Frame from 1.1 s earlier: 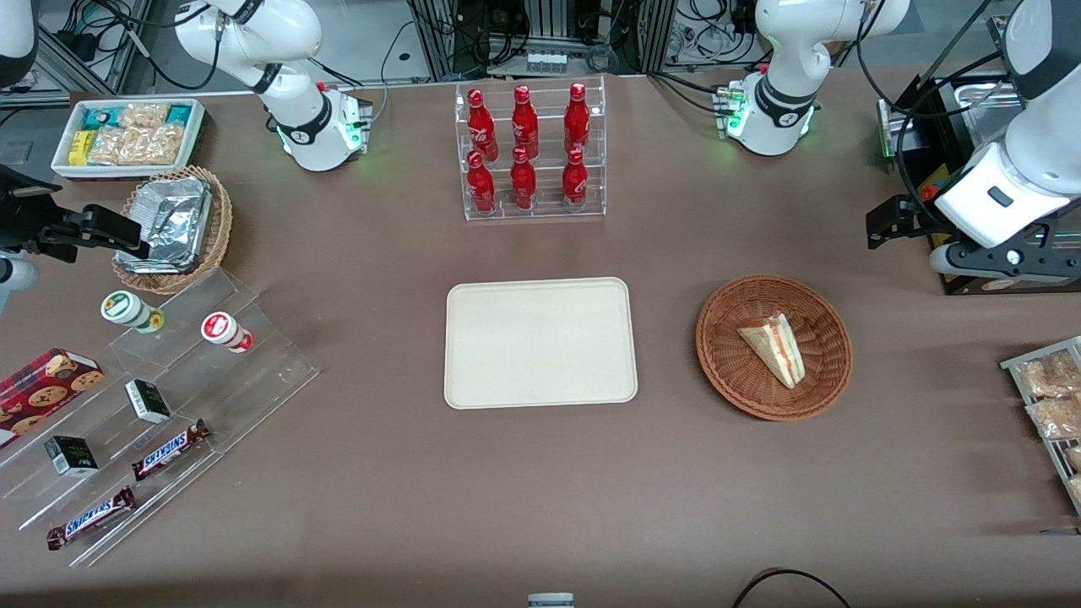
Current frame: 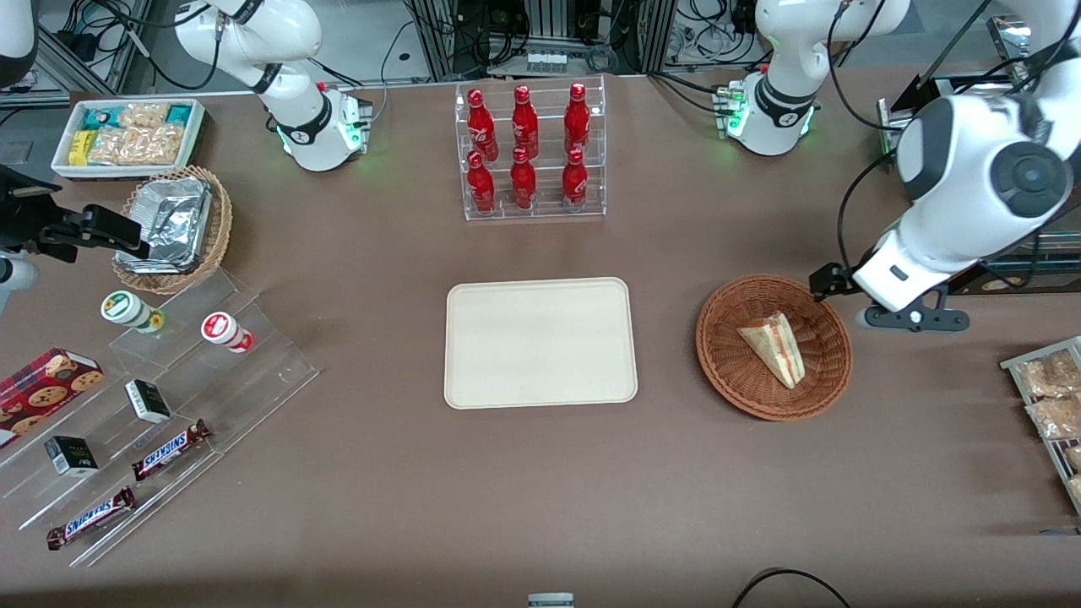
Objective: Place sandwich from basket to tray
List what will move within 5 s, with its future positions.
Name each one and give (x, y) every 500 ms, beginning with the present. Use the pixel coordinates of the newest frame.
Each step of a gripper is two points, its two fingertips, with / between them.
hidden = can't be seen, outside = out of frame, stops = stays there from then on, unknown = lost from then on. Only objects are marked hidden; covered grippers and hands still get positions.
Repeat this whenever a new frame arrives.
triangular sandwich: (774, 348) (774, 348) (774, 348) (774, 348) (774, 348) (777, 351) (753, 353) (671, 356) (575, 349) (540, 345) (540, 346)
gripper: (817, 298)/(874, 300) (786, 317)/(835, 307) (775, 339)/(811, 311) (763, 343)/(795, 314) (752, 344)/(782, 318) (767, 338)/(777, 330) (749, 334)/(756, 329) (660, 328)/(667, 326) (570, 326)/(577, 324) (535, 322)/(542, 321) (532, 325)/(544, 323)

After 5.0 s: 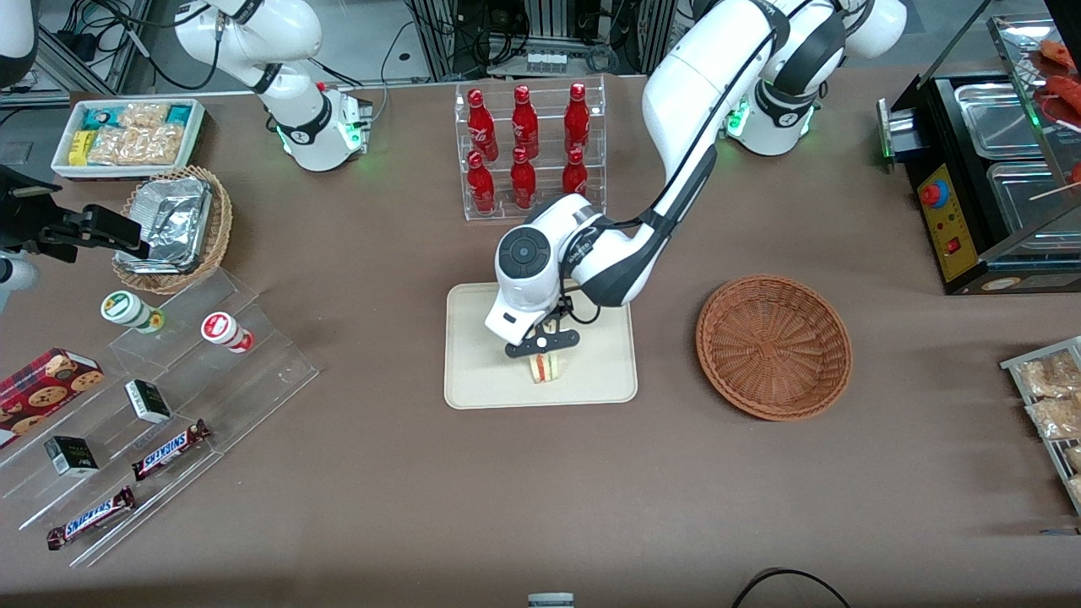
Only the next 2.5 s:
gripper: (531, 325)/(544, 323) (517, 327)/(563, 317) (580, 320)/(632, 312) (666, 334)/(721, 333) (736, 314)/(794, 318) (789, 283)/(851, 289)

